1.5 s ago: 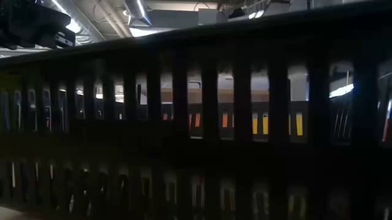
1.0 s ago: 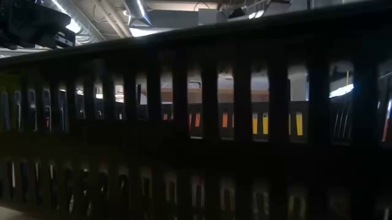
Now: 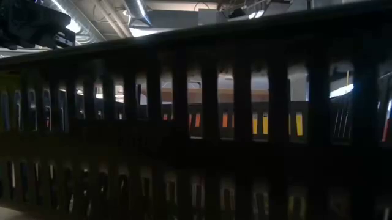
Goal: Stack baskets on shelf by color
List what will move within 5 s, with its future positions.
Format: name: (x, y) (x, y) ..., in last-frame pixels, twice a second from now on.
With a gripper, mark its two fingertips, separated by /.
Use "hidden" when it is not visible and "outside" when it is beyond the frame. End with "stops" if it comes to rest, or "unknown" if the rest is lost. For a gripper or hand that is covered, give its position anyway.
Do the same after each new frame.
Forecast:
left gripper: (74, 37)/(72, 46) (74, 37)/(72, 46) (74, 37)/(72, 46) (74, 37)/(72, 46) (74, 37)/(72, 46) (75, 40)/(64, 48) (73, 38)/(66, 42) (73, 38)/(66, 42) outside outside outside
right gripper: outside outside outside outside outside (325, 52)/(340, 52) (315, 52)/(334, 52) (315, 58)/(334, 58) (328, 77)/(347, 77) (341, 96)/(361, 96) (353, 110)/(369, 110)

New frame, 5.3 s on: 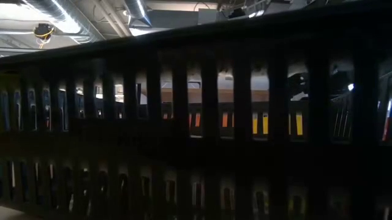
orange basket: (380, 126) hidden hidden hidden (260, 79) (260, 81) stops
right gripper: (358, 115)/(369, 115) (325, 87)/(334, 87) (292, 59)/(299, 59) (268, 51)/(274, 51) (259, 69)/(266, 69) (257, 70)/(267, 70) (254, 61)/(271, 61) (262, 41)/(279, 41) (271, 46)/(289, 46) (281, 51)/(298, 51) (292, 65)/(310, 65)

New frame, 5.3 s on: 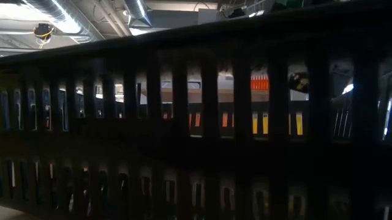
yellow basket: (276, 124) (276, 124) (276, 124) (275, 119) (239, 55) (212, 13) hidden (216, 80) stops
right gripper: (303, 95)/(322, 95) (303, 101)/(322, 101) (291, 115)/(307, 115) (296, 104)/(303, 104) (258, 43)/(263, 42) (225, 20)/(231, 20) (223, 49)/(229, 49) (221, 70)/(228, 70) (218, 69)/(231, 69) (213, 37)/(228, 37) outside

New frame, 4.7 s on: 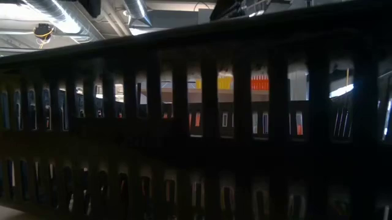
black basket: (80, 119) (80, 119) (80, 119) (80, 119) (80, 119) (80, 119) (80, 117) (84, 104) (107, 72) (139, 39) (158, 57)
left gripper: (99, 15)/(92, 17) (97, 31)/(86, 34) (100, 53)/(84, 56) (104, 76)/(83, 78) (93, 98)/(72, 99) (87, 105)/(74, 105) (83, 108)/(75, 108) (81, 90)/(74, 90) (103, 59)/(97, 59) (137, 31)/(132, 32) (158, 51)/(153, 51)

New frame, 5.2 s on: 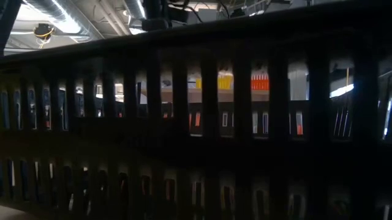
black basket: (165, 73) (170, 80) (171, 82) stops
left gripper: (164, 66)/(159, 66) (167, 73)/(158, 73) (169, 66)/(156, 66) (165, 32)/(157, 30) (163, 18)/(158, 18) stops
right gripper: outside outside outside outside outside outside outside outside (297, 31)/(309, 31) (311, 62)/(323, 62) (315, 91)/(327, 91)

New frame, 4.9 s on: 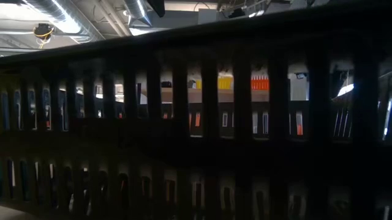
right gripper: (315, 89)/(328, 89) (313, 100)/(325, 100) (309, 111)/(322, 111) (306, 118)/(318, 118) (305, 119)/(316, 119) (305, 119)/(315, 119) (305, 119)/(315, 119) (306, 116)/(317, 116) (306, 106)/(317, 106) (303, 105)/(314, 105) (298, 106)/(310, 106)

